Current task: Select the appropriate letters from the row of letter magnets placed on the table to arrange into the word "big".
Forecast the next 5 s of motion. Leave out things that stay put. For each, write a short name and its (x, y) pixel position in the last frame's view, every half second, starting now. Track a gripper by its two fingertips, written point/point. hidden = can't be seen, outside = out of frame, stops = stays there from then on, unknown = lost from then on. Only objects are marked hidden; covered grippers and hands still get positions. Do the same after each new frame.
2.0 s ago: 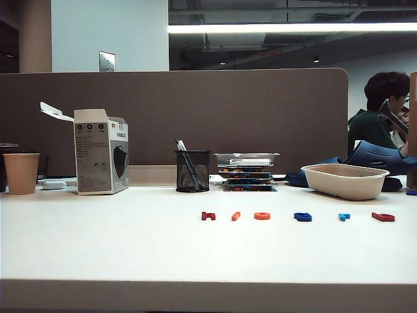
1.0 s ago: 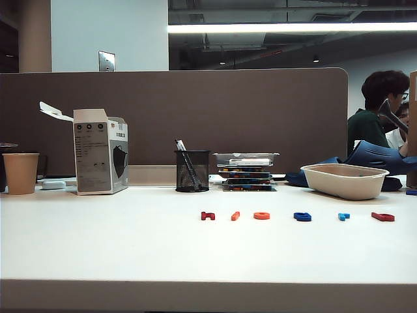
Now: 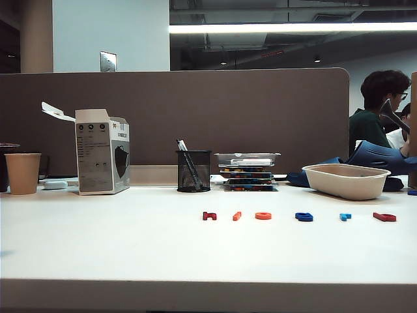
robot's right gripper: outside outside outside outside outside outside outside (360, 178)/(394, 184) (368, 208)/(401, 209) (371, 218)/(401, 219) (376, 219)/(401, 220)

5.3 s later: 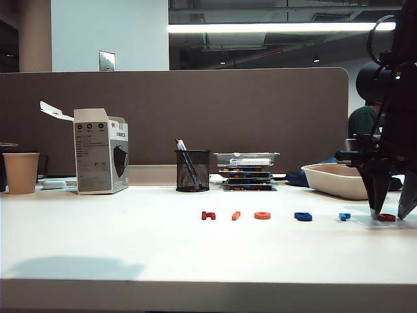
red letter b magnet: (384, 217) (383, 217) (383, 217) (382, 218) (380, 219) (352, 222) (299, 223) (258, 225) (255, 230) (261, 234) (252, 237)
robot's right gripper: (376, 219)/(401, 220) (378, 220)/(395, 221) (379, 220)/(394, 221) (380, 220)/(394, 221) (390, 222)/(405, 224) (354, 220)/(370, 223) (292, 224)/(309, 228) (243, 220)/(259, 225) (243, 224)/(260, 230) (253, 228)/(271, 233) (245, 235)/(263, 241)

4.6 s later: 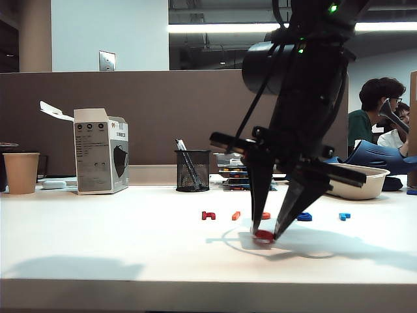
red letter b magnet: (263, 235) (249, 237) (244, 237) stops
robot's right gripper: (255, 230)/(272, 235) (241, 234)/(266, 242) (237, 232)/(265, 241) (238, 227)/(265, 236) (238, 176)/(262, 182) (226, 192)/(248, 198) (220, 204)/(242, 210) (221, 211)/(241, 217) (225, 214)/(242, 218) (233, 222)/(241, 224) (235, 225)/(240, 226)

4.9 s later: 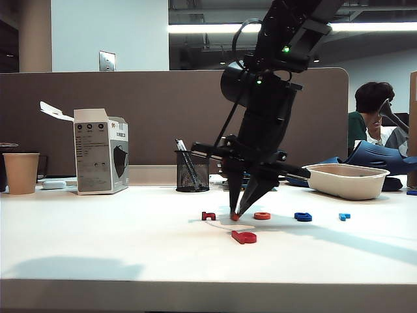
orange letter i magnet: (235, 216) (235, 216) (249, 215) (264, 204) (278, 221) (282, 237) stops
robot's right gripper: (234, 225)/(240, 226) (237, 225)/(239, 225) (244, 217)/(245, 217) (264, 205)/(266, 205) (277, 226)/(280, 226) (277, 234)/(279, 234) (275, 236)/(292, 237) (269, 210)/(292, 212) (280, 167)/(307, 169) (291, 203)/(319, 204) (288, 216)/(315, 216)

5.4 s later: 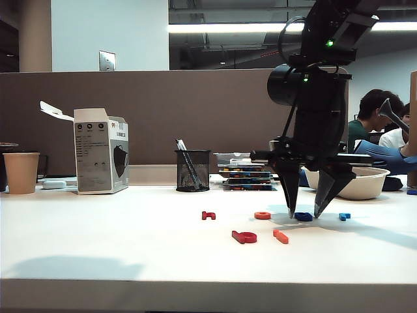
dark blue letter g magnet: (303, 217) (305, 217) (308, 217) (318, 216) (323, 203) (324, 221) (326, 234) (324, 236) (314, 238) (307, 237) (309, 237)
robot's right gripper: (292, 217)/(316, 217) (299, 218)/(313, 218) (299, 218)/(314, 219) (304, 221)/(319, 221) (311, 197)/(326, 198) (304, 213)/(321, 213) (313, 230)/(331, 230) (319, 238)/(338, 238) (307, 236)/(326, 237) (298, 235)/(332, 238) (300, 228)/(334, 231)

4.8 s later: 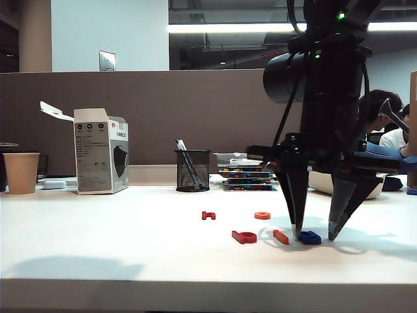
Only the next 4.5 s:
robot's right gripper: (298, 235)/(332, 238) (297, 214)/(331, 218) (300, 125)/(314, 126) (399, 52)/(400, 52) outside outside outside outside outside outside

